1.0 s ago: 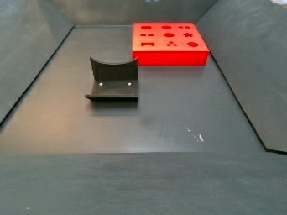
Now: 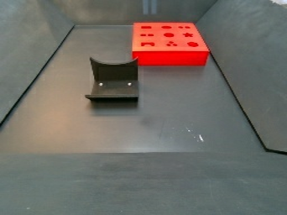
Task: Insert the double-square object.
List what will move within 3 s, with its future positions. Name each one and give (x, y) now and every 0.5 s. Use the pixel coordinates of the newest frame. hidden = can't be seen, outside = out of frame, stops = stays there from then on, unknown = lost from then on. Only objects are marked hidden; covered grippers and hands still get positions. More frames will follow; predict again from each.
blue-gray double-square peg: (150, 5) (146, 8) (140, 9) (143, 11) (144, 13) (145, 14) (146, 18)

